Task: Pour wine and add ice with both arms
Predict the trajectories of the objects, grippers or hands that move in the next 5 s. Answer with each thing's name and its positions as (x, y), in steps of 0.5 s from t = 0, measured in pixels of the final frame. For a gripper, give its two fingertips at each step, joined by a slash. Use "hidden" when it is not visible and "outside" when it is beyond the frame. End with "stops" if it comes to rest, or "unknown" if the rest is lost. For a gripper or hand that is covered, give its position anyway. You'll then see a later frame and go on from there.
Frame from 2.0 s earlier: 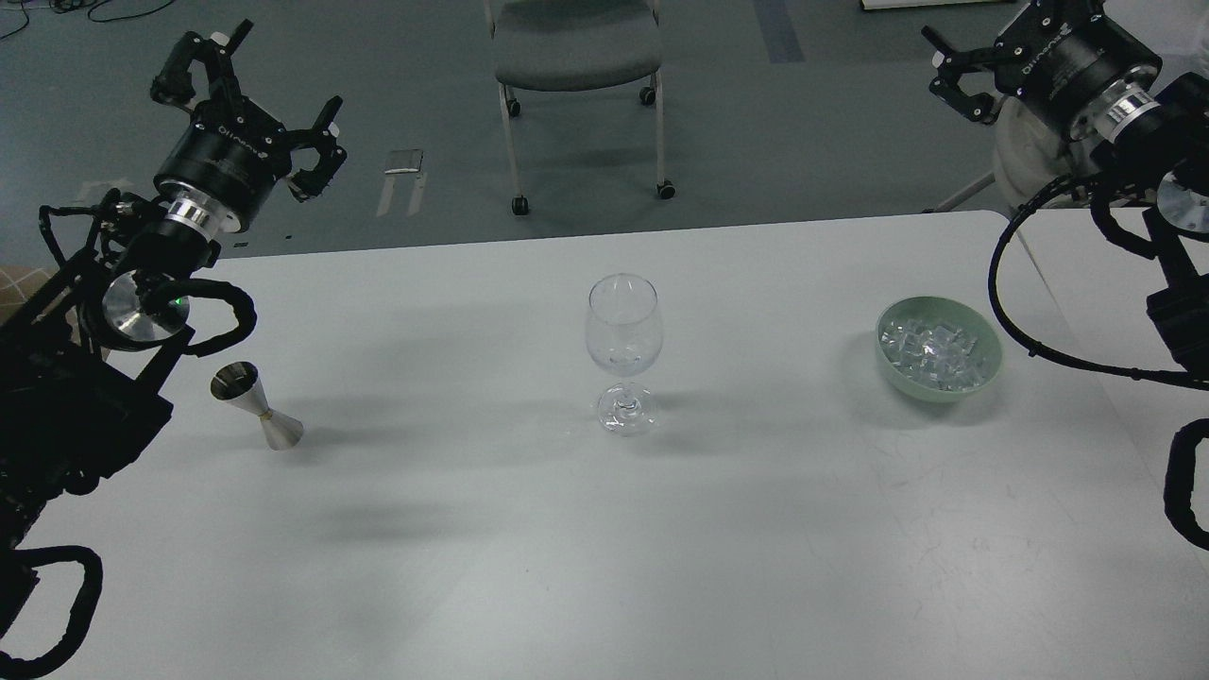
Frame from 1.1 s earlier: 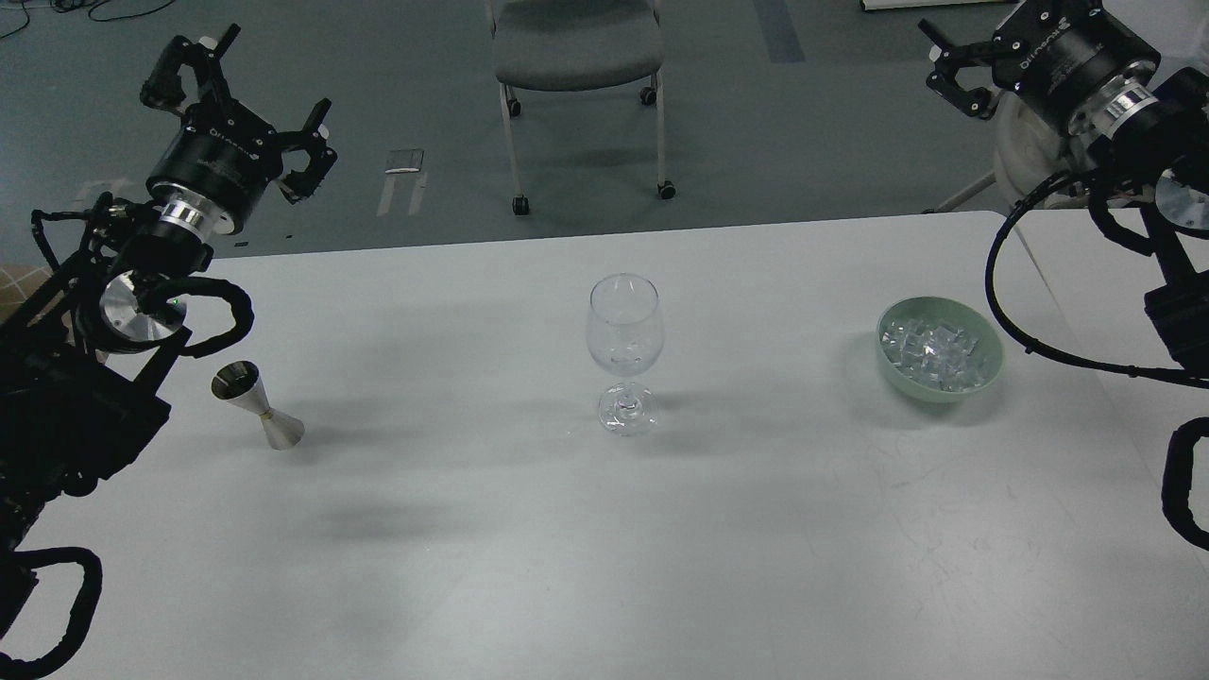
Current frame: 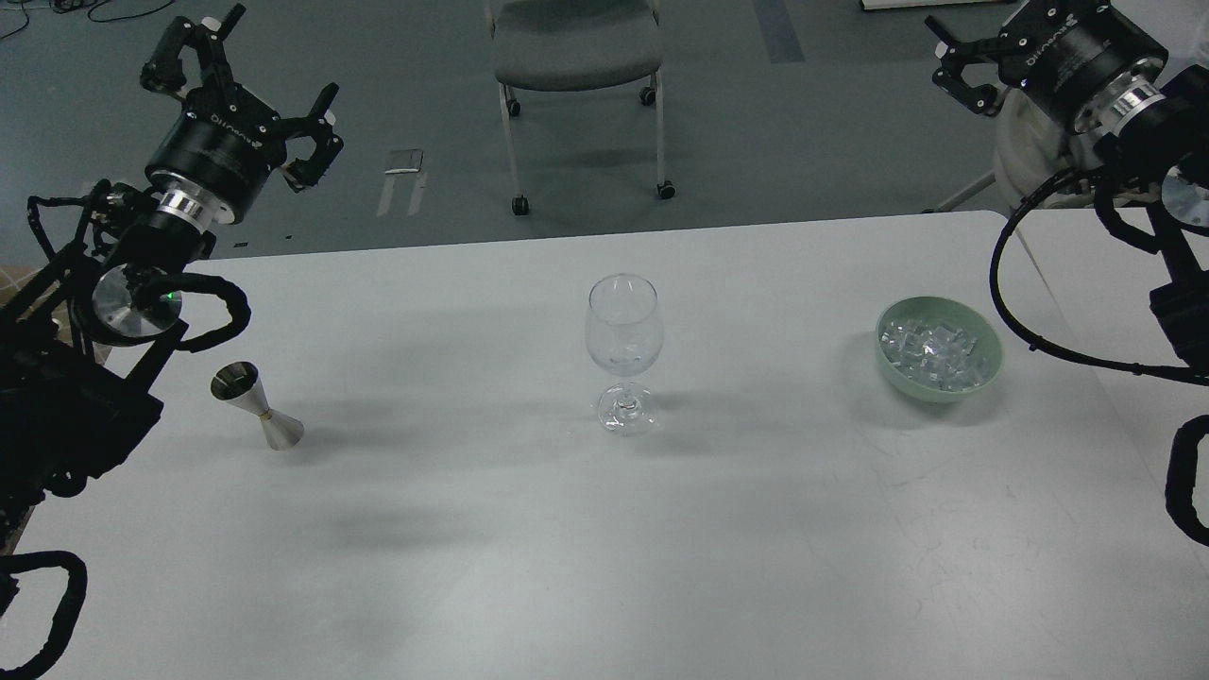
robot's left gripper: (238, 13)/(326, 84) (218, 28)/(306, 101) (182, 62)/(272, 147) (165, 208)/(260, 276) (116, 215)/(211, 279) (62, 211)/(175, 253) (122, 371)/(218, 390) (173, 436)/(253, 445) (178, 443)/(254, 451) (212, 442)/(281, 449) (216, 421)/(282, 428)
robot's right gripper: outside/(934, 19) outside/(957, 19) outside/(962, 31) outside/(973, 32) outside/(980, 29) outside/(980, 38) outside/(1033, 47) outside/(1045, 65) outside/(1070, 65) outside/(1077, 62) outside/(1089, 69)

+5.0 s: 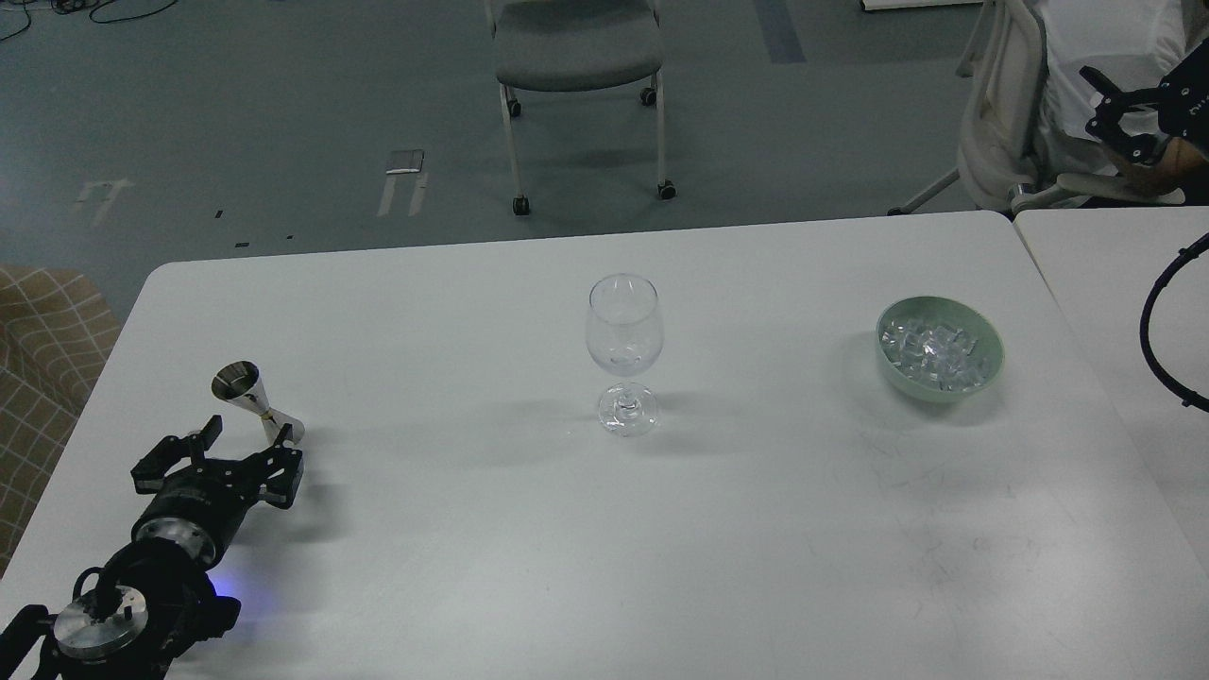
steel jigger: (259, 404) (259, 404) (259, 404) (260, 403) (264, 401) (263, 388) (263, 366) (268, 337) (267, 296) (260, 275) (265, 269)
robot's left gripper: (217, 422)/(282, 429) (239, 410)/(298, 418) (245, 393)/(296, 399) (251, 386)/(295, 391) (259, 378)/(290, 381) (262, 374)/(283, 376) (268, 353)/(288, 355) (280, 324)/(283, 324) (284, 279)/(289, 280) (276, 258)/(280, 259) (280, 255)/(282, 255)
robot's right gripper: outside/(1089, 69) outside/(1100, 69) outside/(1101, 73) outside/(1097, 76) outside/(1101, 73) outside/(1100, 75) outside/(1110, 72) outside/(1109, 75) outside/(1117, 76) outside/(1119, 78) outside/(1141, 71)

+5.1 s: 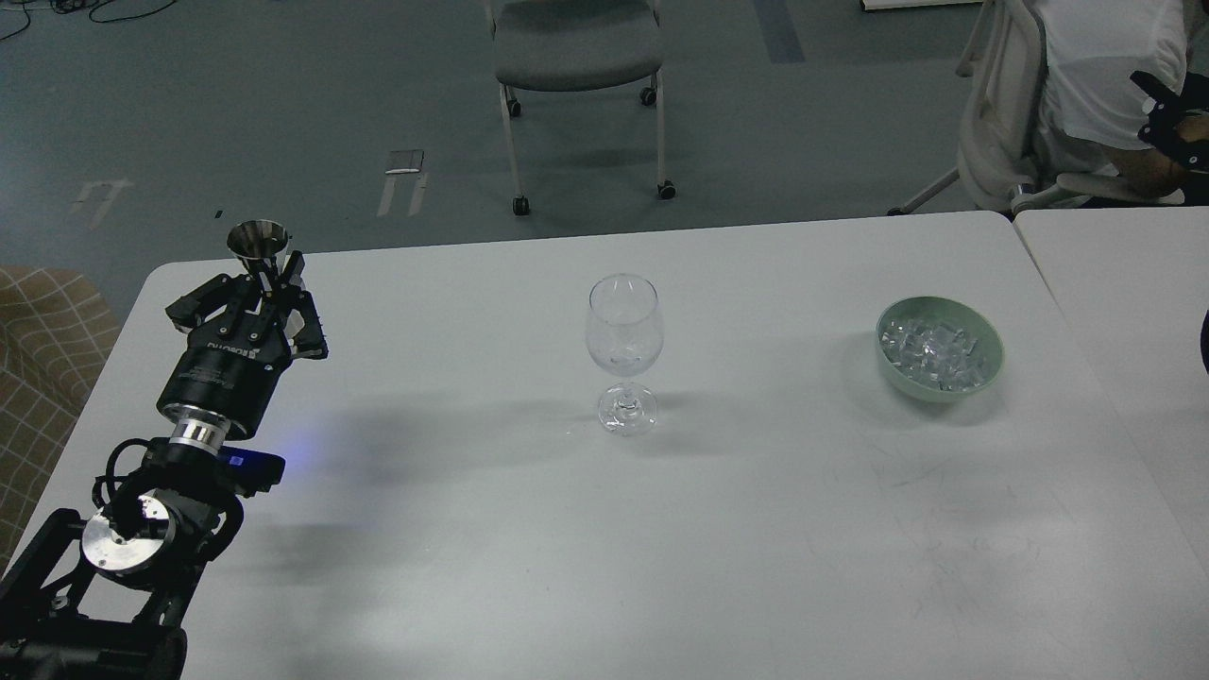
steel jigger: (266, 268) (310, 274) (346, 259) (379, 228) (396, 213) (413, 216) (461, 208) (505, 214) (544, 222) (575, 245) (574, 249)
robot's left gripper: (283, 253)/(285, 253) (330, 255)/(332, 255) (377, 245)/(378, 246) (413, 201)/(415, 202) (414, 196)/(416, 197) (435, 192)/(437, 193) (484, 194)/(485, 195) (530, 197)/(531, 198) (565, 206)/(566, 206) (602, 237)/(603, 237) (592, 232)/(593, 233)
robot's right gripper: outside/(1141, 75) outside/(1128, 94) (1207, 17)/(1118, 111) (1153, 20)/(1068, 111) outside/(936, 60) outside/(906, 78) (993, 14)/(918, 96) stops

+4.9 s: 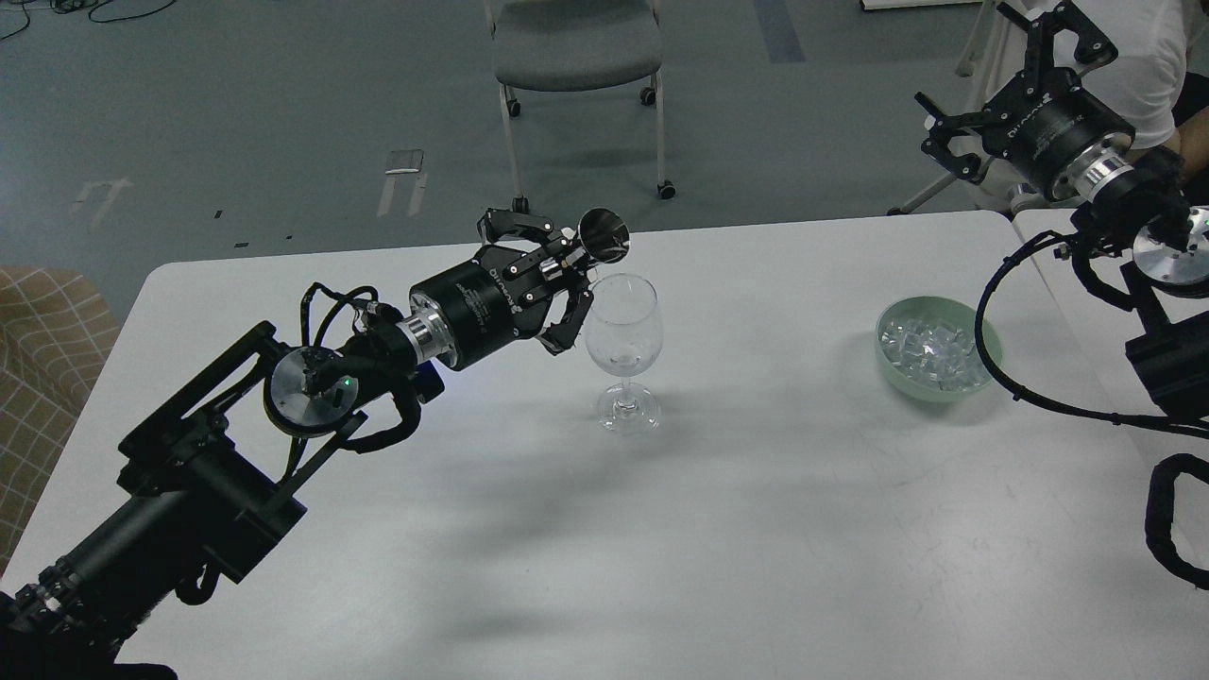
steel jigger: (576, 253) (561, 229) (563, 241) (569, 245) (569, 244) (567, 251) (574, 246) (575, 241) (580, 236) (578, 223) (584, 216)
robot's left gripper: (597, 239)/(598, 240) (582, 218)/(583, 220) (585, 227)/(585, 229) (586, 234)/(587, 235) (584, 230)/(585, 232) (579, 237)/(579, 238) (586, 230)/(586, 230) (577, 223)/(577, 223) (600, 208)/(600, 208) (585, 196)/(585, 196) (594, 184)/(594, 184)
robot's right gripper: (999, 14)/(922, 95) (998, 17)/(922, 98) (997, 15)/(921, 96) (992, 12)/(916, 93) (994, 4)/(916, 86) outside/(915, 81) outside/(914, 77) outside/(915, 74) outside/(913, 73) outside/(915, 64) outside/(921, 65)

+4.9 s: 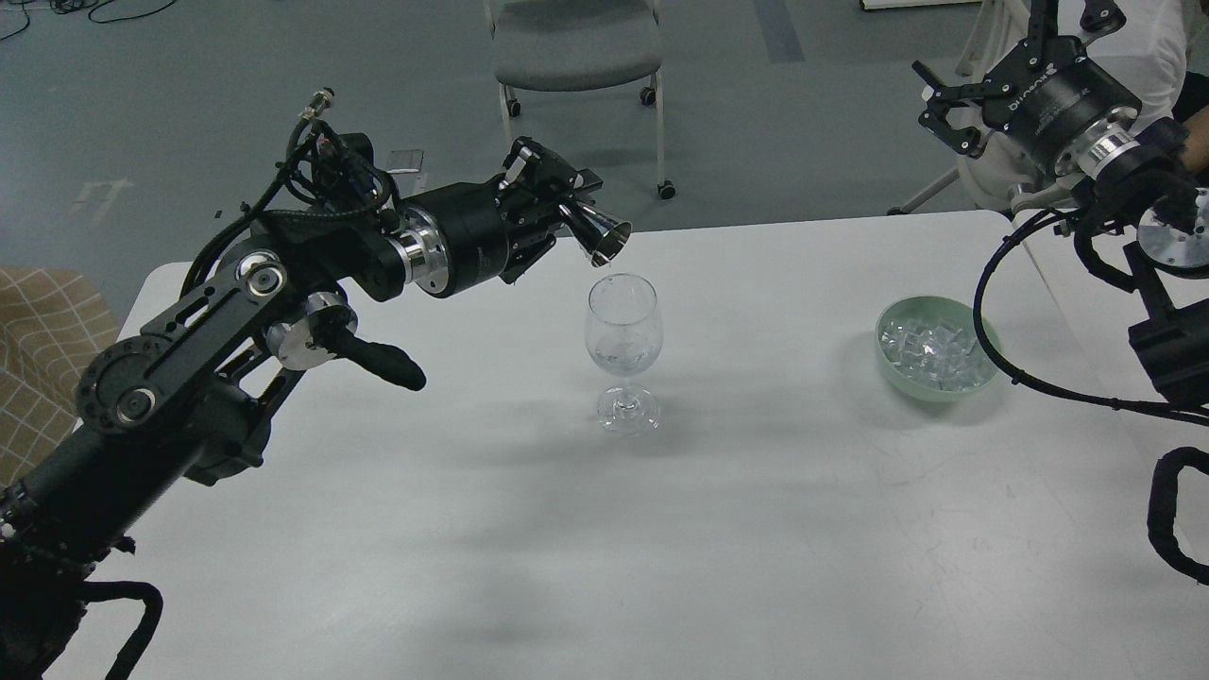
steel jigger: (584, 217) (587, 206) (531, 162) (375, 160) (301, 258) (278, 292) (279, 307) (282, 309) (285, 318) (289, 328) (293, 342)
robot's left gripper: (592, 185)/(592, 185) (595, 168)/(595, 168) (538, 109)/(538, 109) (355, 129)/(355, 129) (314, 257)/(314, 257) (287, 290)/(287, 290) (285, 303)/(294, 304) (281, 308)/(305, 313) (276, 298)/(309, 304) (273, 298)/(311, 305) (260, 299)/(326, 312)
robot's right gripper: outside/(920, 64) outside/(921, 66) outside/(928, 67) (1025, 2)/(943, 84) (1070, 36)/(988, 115) (1095, 46)/(1013, 124) (1092, 50)/(1010, 128) (1091, 58)/(1011, 137) (1081, 84)/(1006, 161) stops

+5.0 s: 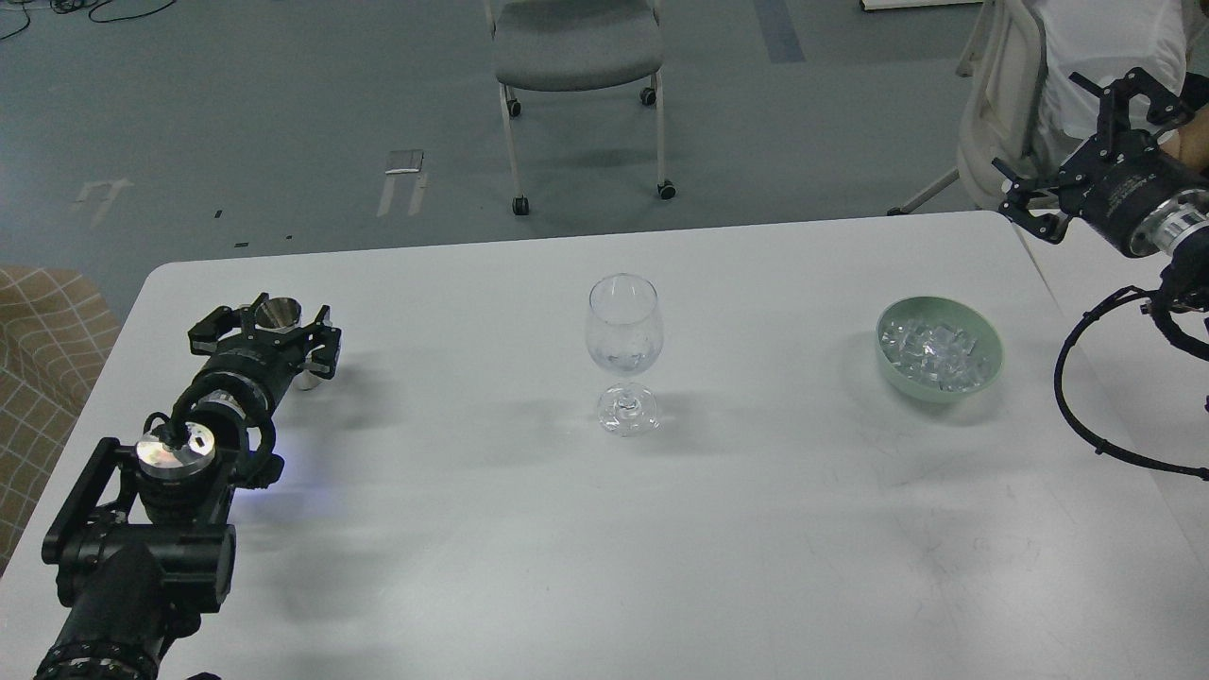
robot's left gripper: (259, 299)/(327, 312) (233, 242)/(315, 261) (146, 144)/(245, 182) (140, 24)/(231, 102) (212, 8)/(286, 86) outside/(277, 55) outside/(265, 61) (154, 20)/(259, 86) (156, 28)/(260, 92) (160, 51)/(262, 112) (140, 73)/(243, 127)
robot's right gripper: (1072, 83)/(1000, 161) (1072, 83)/(999, 160) (1071, 71)/(997, 149) (1047, 10)/(966, 93) outside/(926, 23) outside/(1009, 83) outside/(1061, 76) (1005, 81)/(1077, 102) (930, 265)/(1001, 258) (903, 327)/(966, 317) (902, 344)/(956, 332)

